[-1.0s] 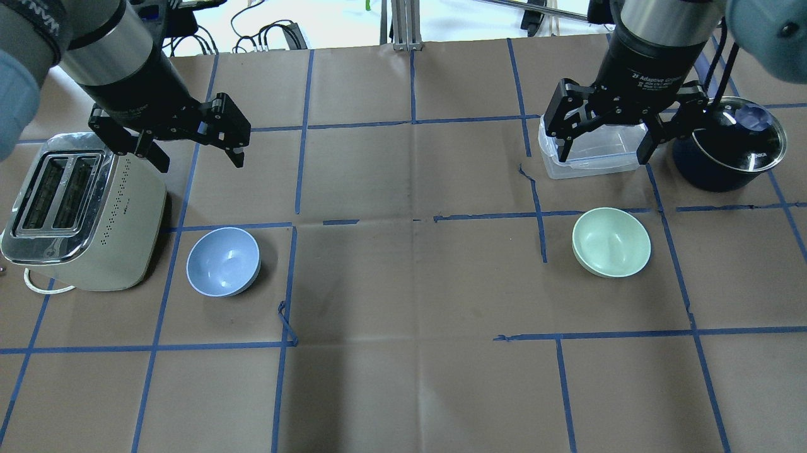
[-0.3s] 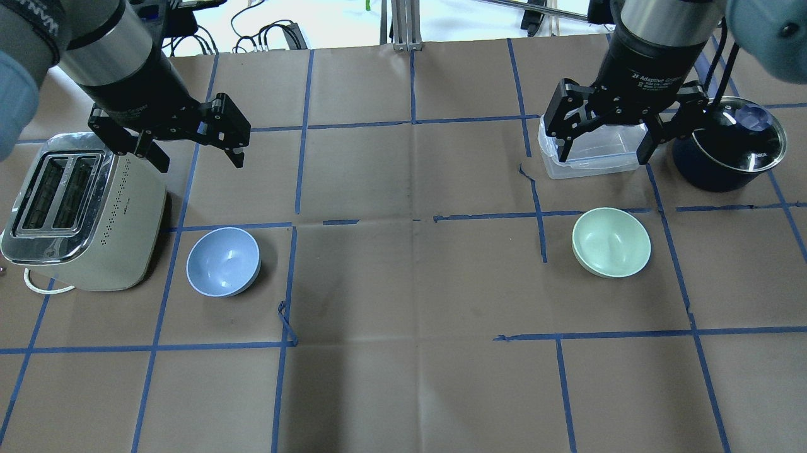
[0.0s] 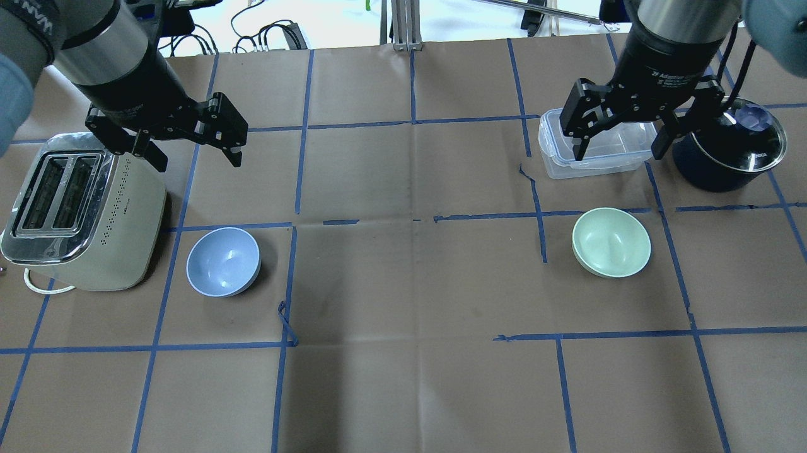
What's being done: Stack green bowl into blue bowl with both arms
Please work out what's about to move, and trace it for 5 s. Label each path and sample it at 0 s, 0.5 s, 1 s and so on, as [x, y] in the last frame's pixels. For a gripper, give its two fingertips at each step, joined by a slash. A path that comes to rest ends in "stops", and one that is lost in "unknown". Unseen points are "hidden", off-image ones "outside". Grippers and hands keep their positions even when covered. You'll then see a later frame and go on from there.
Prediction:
blue bowl: [223, 262] [223, 262] [223, 262] [223, 262] [223, 262] [226, 259] [267, 232] [346, 198] [386, 198] [407, 208] [407, 208]
green bowl: [612, 243] [612, 243] [612, 243] [612, 243] [612, 243] [612, 243] [612, 247] [615, 238] [622, 217] [638, 161] [637, 154]
robot's left gripper: [168, 166]/[236, 162] [171, 190]/[233, 187] [213, 242]/[264, 242] [236, 258]/[282, 259] [246, 259]/[278, 260] [261, 258]/[264, 258] [292, 234]/[294, 234] [381, 198]/[383, 198] [430, 205]/[432, 206] [430, 212]/[440, 213] [384, 178]/[434, 184]
robot's right gripper: [578, 155]/[649, 155] [666, 160]/[735, 158] [682, 178]/[744, 175] [647, 211]/[699, 208] [626, 246]/[674, 244] [624, 247]/[670, 245] [637, 247]/[651, 246] [649, 236]/[651, 236] [658, 201]/[660, 201] [677, 162]/[679, 162] [680, 156]/[682, 156]

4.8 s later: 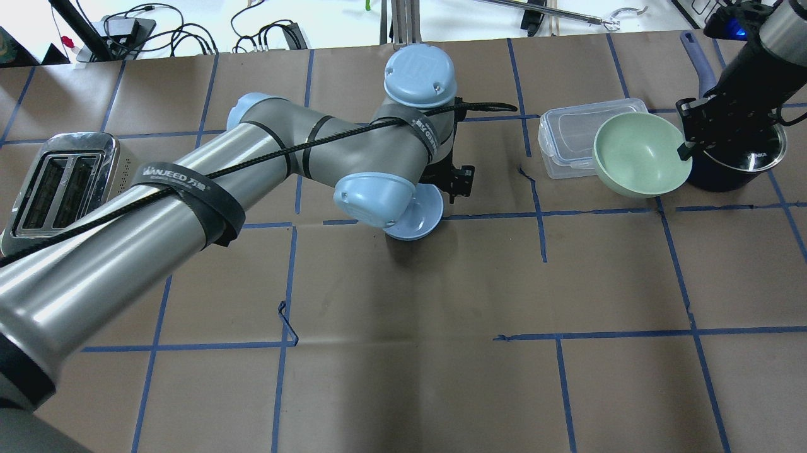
green bowl: [643, 155] [625, 151] [508, 152] [434, 165] [401, 183] [402, 188] [403, 193] [406, 201] stops
robot's left gripper: [409, 192]/[446, 197] [327, 167]/[385, 171] [227, 174]/[291, 176] [211, 174]/[275, 175] stops
robot's right gripper: [682, 156]/[685, 156] [655, 154]/[658, 155] [537, 155]/[539, 155] [456, 176]/[458, 176] [436, 193]/[438, 193] [436, 200]/[438, 201] [436, 198]/[443, 200] [429, 173]/[468, 184] [478, 147]/[537, 157] [555, 152]/[624, 155] [566, 163]/[638, 165]

